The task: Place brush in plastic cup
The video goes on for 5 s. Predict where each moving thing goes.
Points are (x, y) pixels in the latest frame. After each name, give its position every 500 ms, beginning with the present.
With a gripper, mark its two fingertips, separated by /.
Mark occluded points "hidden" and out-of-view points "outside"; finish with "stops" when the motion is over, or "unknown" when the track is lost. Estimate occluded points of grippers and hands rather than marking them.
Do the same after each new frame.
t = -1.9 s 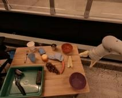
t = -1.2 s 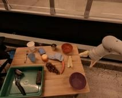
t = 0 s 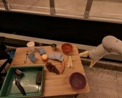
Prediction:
robot's right gripper: (81, 56)/(91, 66) (80, 55)/(91, 65) (66, 53)/(79, 60) (49, 55)/(63, 59) (41, 58)/(56, 60) (38, 59)/(53, 60) (23, 60)/(40, 60) (16, 62)/(33, 61) (12, 64)/(30, 63) (6, 72)/(23, 69) (7, 75)/(24, 72)

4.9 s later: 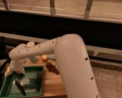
black dish brush: (19, 81) (19, 81) (19, 81) (19, 82) (19, 83) (19, 82) (20, 82) (21, 80) (22, 76) (26, 72) (31, 67)
robot's right gripper: (7, 75)/(24, 72) (6, 75)/(24, 72) (6, 79)/(23, 75) (5, 86)/(22, 80) (6, 89)/(23, 83) (9, 88)/(23, 83) (17, 82)/(22, 81) (19, 81)/(20, 81) (19, 76)/(20, 76) (24, 71)/(25, 71) (29, 67)/(30, 67)

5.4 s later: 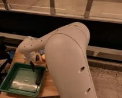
black dish brush: (34, 62) (36, 54) (34, 52) (32, 51) (29, 52) (28, 56) (28, 60) (29, 61) stops
blue plastic cup: hidden (32, 56) (32, 56) (32, 56) (32, 56) (32, 55) (33, 56) (34, 57) (34, 57) (32, 56) (31, 55)
robot's right gripper: (32, 62)/(33, 62) (35, 54)/(36, 54) (34, 52)/(35, 52) (30, 50)/(31, 50) (26, 51)/(27, 50) (25, 55)/(26, 55) (27, 60)/(28, 60) (24, 61)/(33, 61) (22, 62)/(36, 61) (27, 61)/(41, 61) (35, 61)/(48, 62)

